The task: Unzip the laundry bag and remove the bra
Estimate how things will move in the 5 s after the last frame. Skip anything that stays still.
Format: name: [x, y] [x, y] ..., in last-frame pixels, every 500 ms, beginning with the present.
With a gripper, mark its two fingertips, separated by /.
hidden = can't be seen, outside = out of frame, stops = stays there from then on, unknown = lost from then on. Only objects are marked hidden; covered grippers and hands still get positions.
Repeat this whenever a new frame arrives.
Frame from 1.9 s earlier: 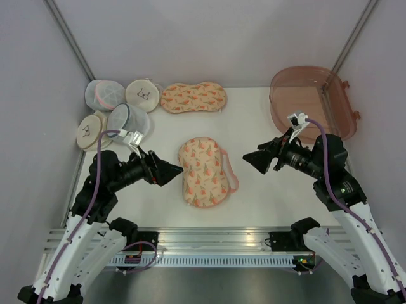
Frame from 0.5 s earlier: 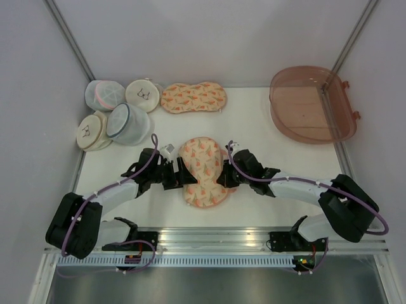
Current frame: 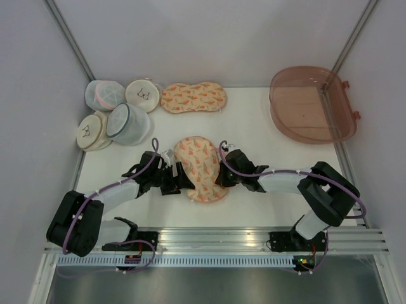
orange patterned laundry bag: [201, 168] [199, 166] [194, 165] [174, 152] [176, 150] [177, 151] [178, 151] [187, 152] [199, 148] [210, 152] [205, 155]
robot's left gripper: [181, 191]/[194, 187] [194, 185]/[196, 184] [192, 180]/[192, 180] [182, 162]/[182, 162] [184, 161]/[184, 161] [184, 161]/[184, 161] [185, 161]/[185, 161] [189, 164]/[189, 164] [196, 160]/[196, 160] [189, 161]/[202, 159] [172, 169]/[189, 164]
robot's right gripper: [217, 182]/[217, 182] [214, 176]/[214, 176] [207, 168]/[222, 163] [205, 182]/[216, 174] [195, 182]/[207, 174] [188, 172]/[196, 167] [193, 170]/[193, 170] [209, 179]/[209, 179] [222, 176]/[222, 176] [236, 175]/[236, 175] [226, 181]/[226, 181]

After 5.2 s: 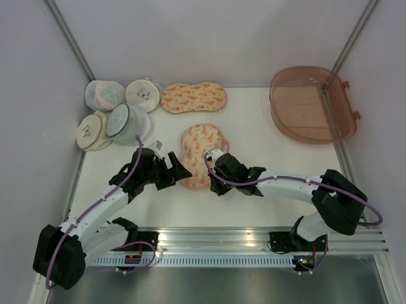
orange patterned laundry bag: [202, 156] [198, 155] [198, 155] [202, 155] [209, 151] [218, 151] [221, 155] [214, 159] [202, 168] [199, 167] [199, 168]
robot's left gripper: [176, 182]/[191, 174] [178, 199]/[189, 185] [178, 190]/[187, 174] [184, 176]/[184, 176] [187, 168]/[187, 168] [190, 160]/[190, 160] [190, 164]/[192, 164] [164, 159]/[182, 155] [171, 182]/[183, 171] [178, 185]/[188, 171] [183, 179]/[191, 167]
robot's right gripper: [211, 189]/[211, 189] [192, 190]/[192, 190] [190, 189]/[190, 189] [192, 190]/[192, 190] [209, 182]/[209, 182] [226, 173]/[226, 173] [238, 165]/[238, 165] [242, 165]/[242, 165] [200, 186]/[200, 186] [194, 188]/[194, 188] [193, 187]/[193, 187]

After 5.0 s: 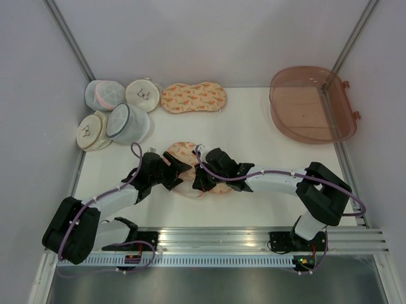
orange patterned laundry bag: [199, 168] [196, 166] [191, 160] [194, 152] [199, 148] [202, 147] [193, 150] [191, 153] [194, 152] [197, 151] [200, 151]
robot's left gripper: [183, 179]/[191, 167] [186, 169]/[186, 169] [179, 160]/[179, 160] [179, 153]/[179, 153] [186, 150]/[186, 150] [174, 155]/[186, 151] [183, 182]/[196, 174] [179, 182]/[190, 172] [185, 172]/[185, 172] [182, 167]/[182, 167] [185, 166]/[185, 166]
robot's right gripper: [193, 187]/[193, 187] [195, 186]/[195, 186] [201, 188]/[201, 188] [217, 186]/[217, 186] [231, 172]/[231, 172] [235, 172]/[235, 172] [203, 187]/[203, 187] [194, 188]/[194, 188] [195, 189]/[195, 189] [206, 189]/[206, 189] [216, 185]/[216, 185]

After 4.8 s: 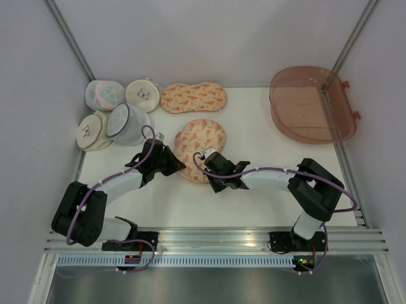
robot's left gripper: [184, 166]/[184, 166] [184, 168]/[189, 166] [173, 173]/[186, 164] [160, 162]/[173, 153] [154, 162]/[166, 153] stops
robot's right gripper: [214, 186]/[214, 186] [219, 182]/[219, 182] [217, 182]/[234, 172] [202, 177]/[216, 168] [183, 176]/[190, 170] [185, 177]/[185, 177] [189, 175]/[189, 175] [213, 155]/[213, 155] [189, 180]/[195, 174] [184, 185]/[189, 181] [186, 181]/[189, 179]

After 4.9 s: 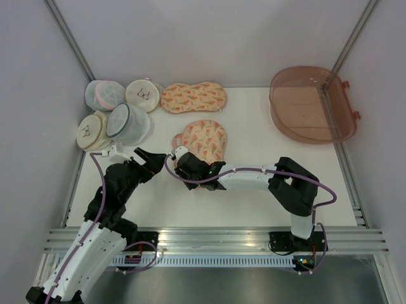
orange patterned laundry bag: [200, 154] [200, 154] [201, 153] [204, 151] [218, 151] [227, 151] [227, 151] [224, 152] [222, 152] [220, 154] [219, 155]
white bra: hidden hidden hidden [206, 153] [208, 152] [210, 151] [210, 151] [206, 153] [204, 154] [201, 156] [210, 146]
robot's left gripper: [152, 164]/[165, 154] [151, 164]/[164, 154] [151, 164]/[164, 154] [152, 164]/[165, 155] [157, 166]/[171, 156] stops
robot's right gripper: [185, 182]/[189, 179] [187, 180]/[188, 180] [188, 179]/[188, 179] [217, 150]/[217, 150] [262, 161]/[262, 161] [235, 159]/[251, 162] [218, 148]/[229, 149] [211, 146]/[217, 146] [204, 149]/[210, 149] [205, 154]/[205, 154] [211, 133]/[211, 133]

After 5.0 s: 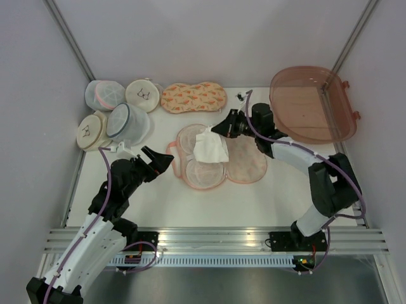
orange patterned laundry bag: [219, 155] [219, 155] [219, 155] [219, 155] [219, 155] [214, 152] [204, 152] [193, 156] [187, 161] stops
white bra: [211, 146] [261, 106] [292, 117] [307, 121] stops
robot's left gripper: [159, 165]/[172, 156] [159, 165]/[172, 156] [159, 165]/[173, 156] [159, 165]/[173, 156] [159, 164]/[172, 155] [159, 164]/[172, 155] [155, 164]/[169, 155] [141, 166]/[152, 156] [137, 171]/[148, 160] [150, 168]/[163, 158] [166, 162]/[179, 155]
robot's right gripper: [213, 129]/[213, 129] [279, 87]/[279, 87] [304, 83]/[316, 97] [239, 124]/[256, 128] [252, 165]/[268, 174] [258, 167]/[258, 167] [248, 154]/[248, 154] [201, 168]/[201, 168] [169, 200]/[177, 180] [199, 162]/[217, 150] [229, 152]/[252, 146]

